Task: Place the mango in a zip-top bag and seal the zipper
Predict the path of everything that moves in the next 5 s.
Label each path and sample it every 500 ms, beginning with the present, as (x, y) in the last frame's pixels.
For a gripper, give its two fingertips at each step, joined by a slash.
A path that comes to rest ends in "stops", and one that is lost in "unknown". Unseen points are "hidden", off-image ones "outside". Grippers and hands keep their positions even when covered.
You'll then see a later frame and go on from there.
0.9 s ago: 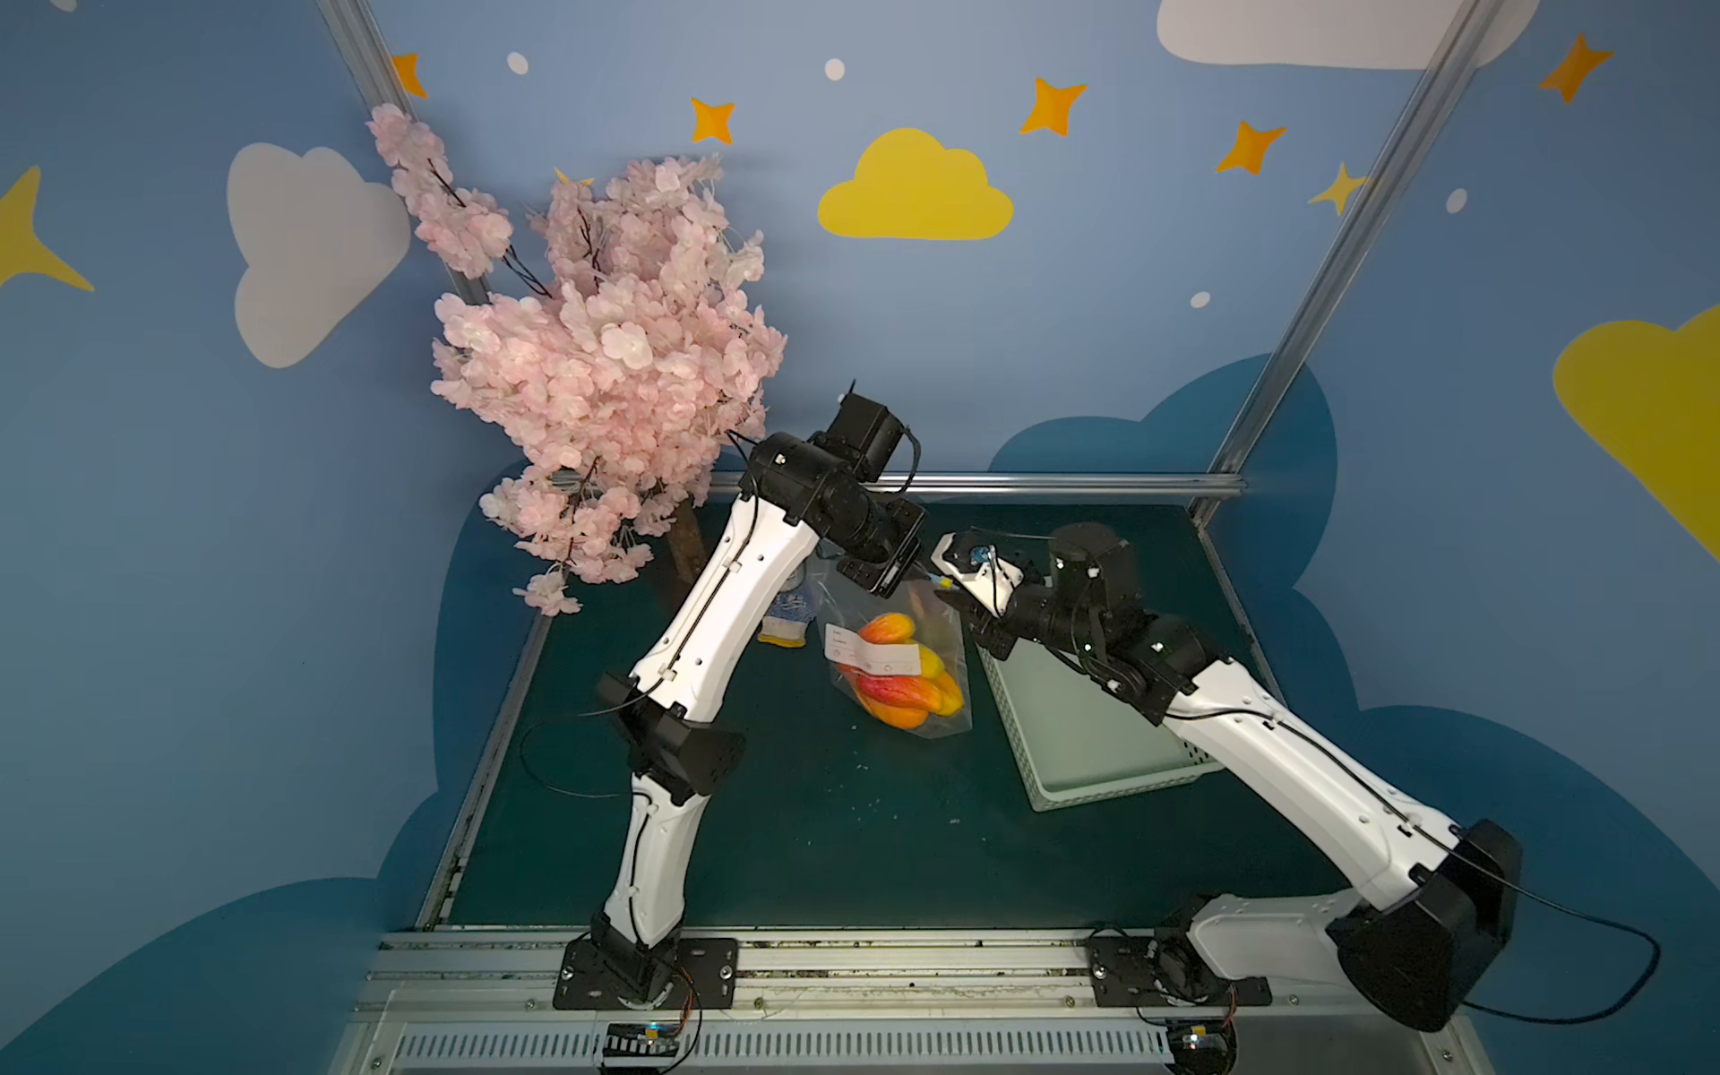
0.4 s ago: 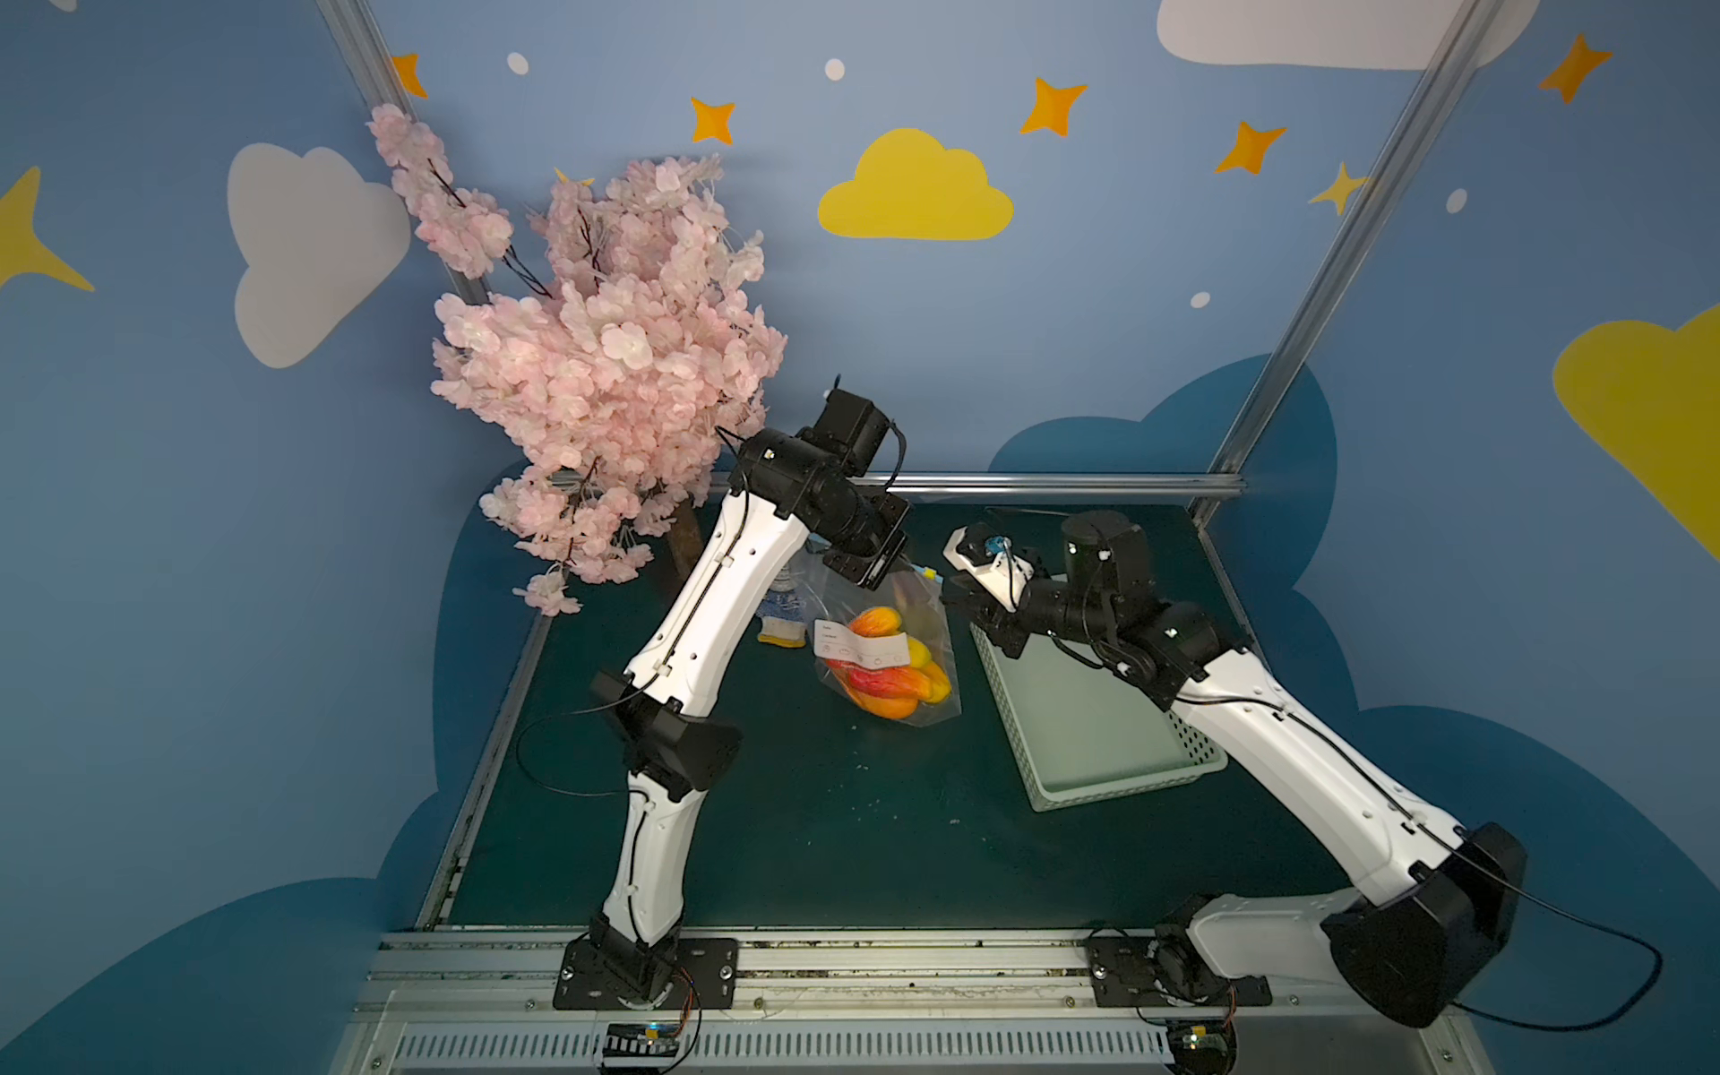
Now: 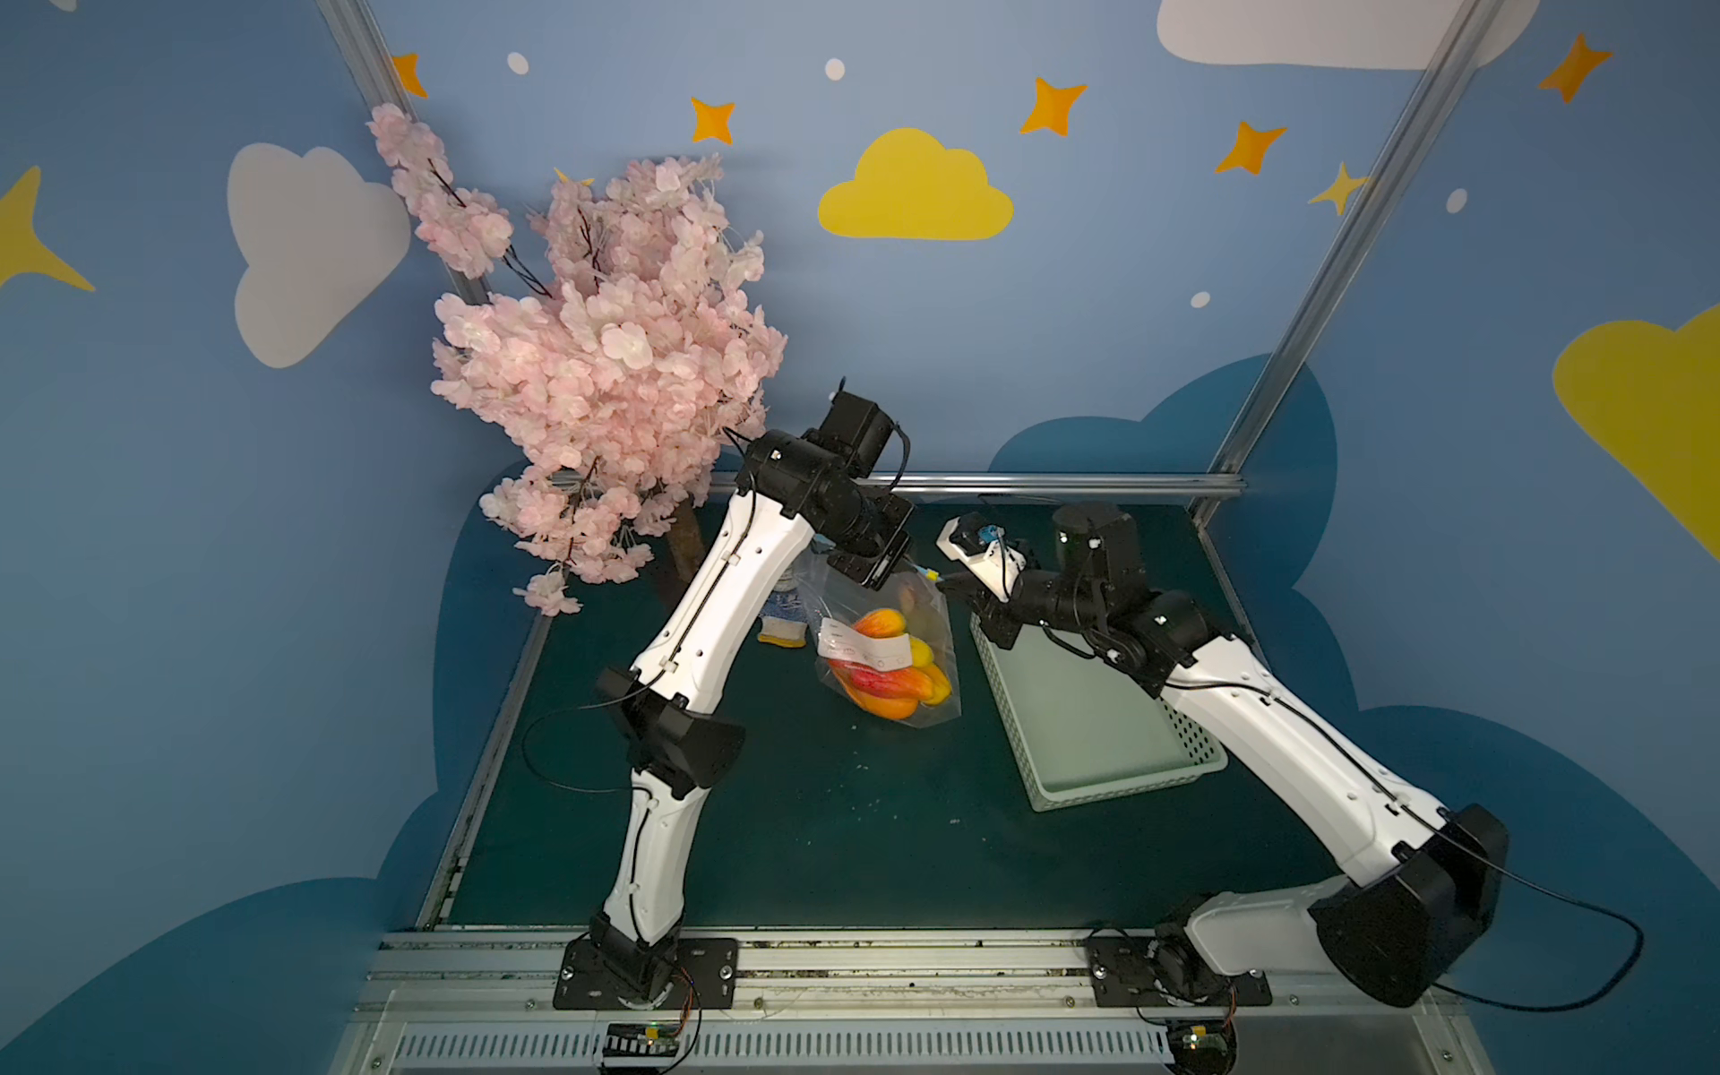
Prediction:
left gripper: (903, 559)/(892, 572) (915, 559)/(904, 572) (921, 571)/(910, 582) (920, 572)/(909, 583) (919, 572)/(908, 583) (908, 572)/(897, 583) (900, 573)/(890, 583) (902, 574)/(891, 585) (903, 575)/(892, 586) (873, 567)/(865, 578) (828, 564)/(820, 575)
right gripper: (941, 578)/(938, 591) (943, 575)/(940, 589) (934, 582)/(931, 591) (935, 583)/(932, 591) (935, 583)/(933, 591) (941, 589)/(938, 597) (948, 594)/(945, 602) (933, 589)/(930, 597) (924, 587)/(922, 596) (943, 594)/(941, 602) (965, 610)/(962, 618)

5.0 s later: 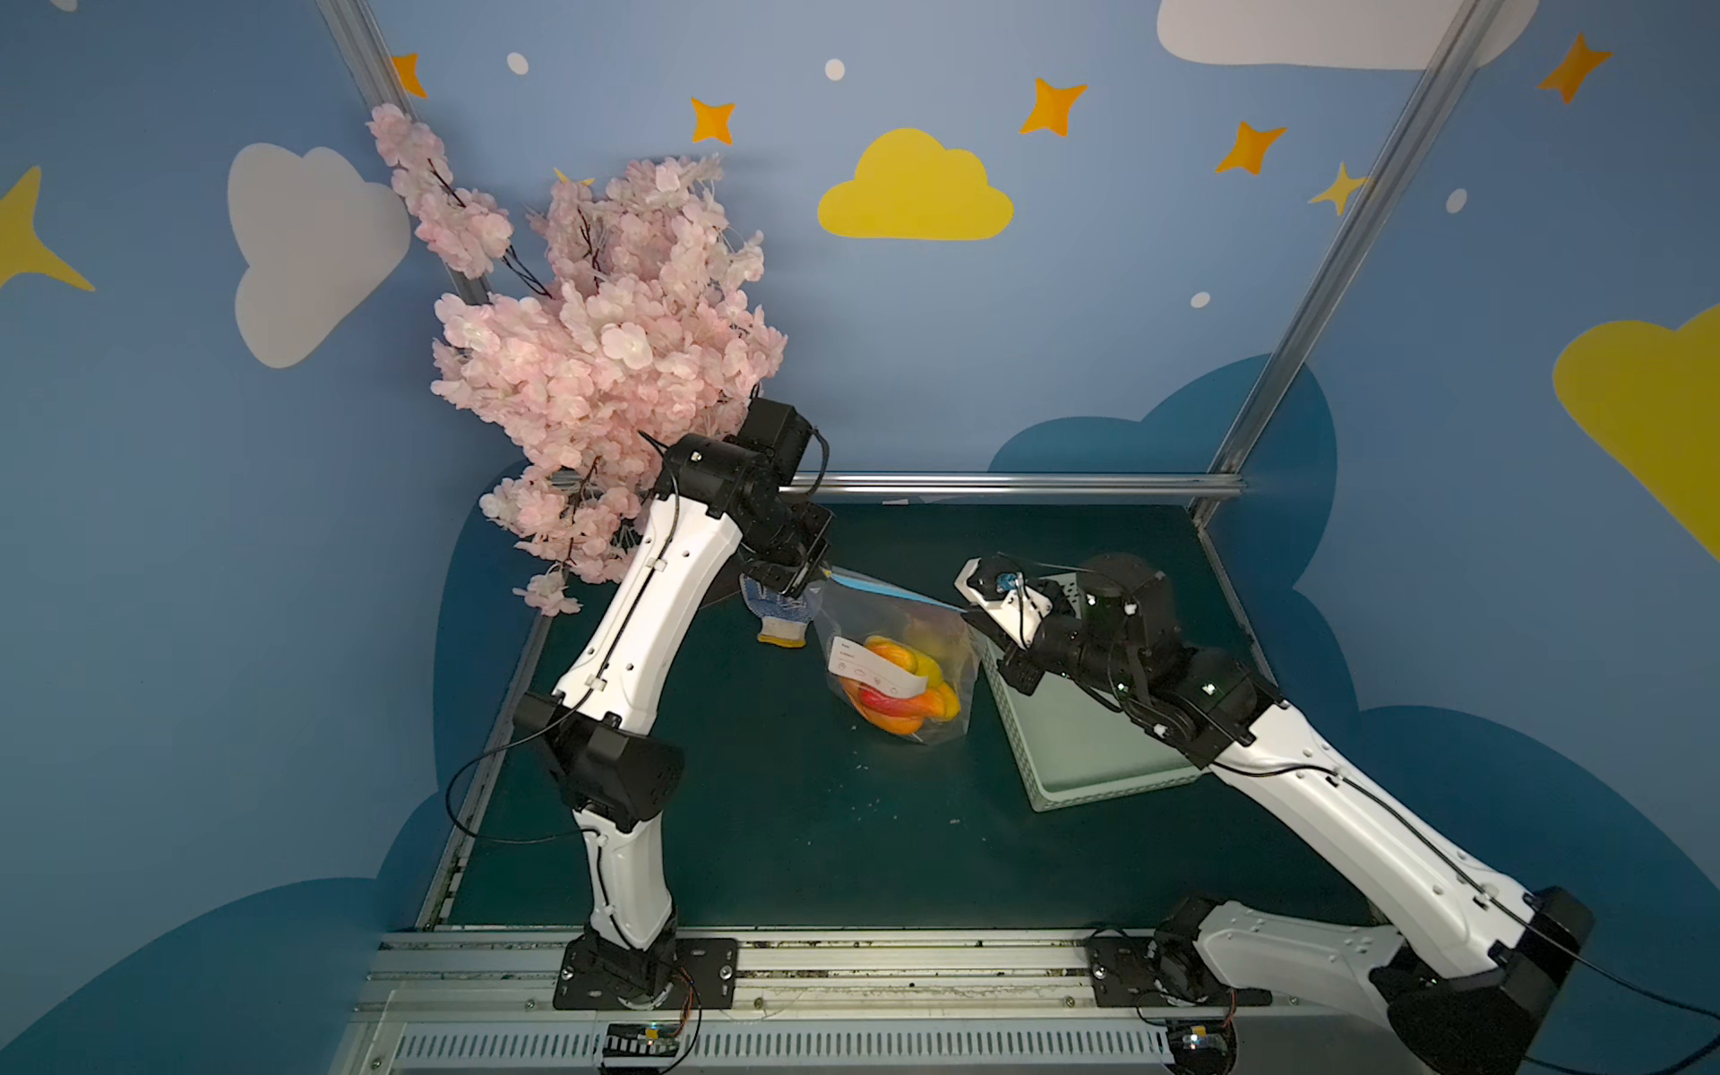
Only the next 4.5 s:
clear zip-top bag of mangoes: (898, 656) (898, 666) (890, 675) (898, 713) (902, 686) (905, 659) stops
left gripper: (828, 564)/(820, 575) (812, 559)/(804, 570) (798, 562)/(790, 572) (774, 489)/(760, 514) (795, 477)/(778, 505) (807, 525)/(798, 554) (754, 603)/(759, 640) (698, 676)/(708, 718) (720, 672)/(721, 706) (728, 669)/(728, 701)
right gripper: (965, 610)/(962, 618) (970, 623)/(967, 632) (967, 634)/(965, 642) (961, 596)/(961, 604) (956, 558)/(956, 568) (967, 529)/(967, 553) (1034, 581)/(1030, 615) (1091, 646)/(1086, 685) (1083, 662)/(1083, 700) (1087, 660)/(1087, 700)

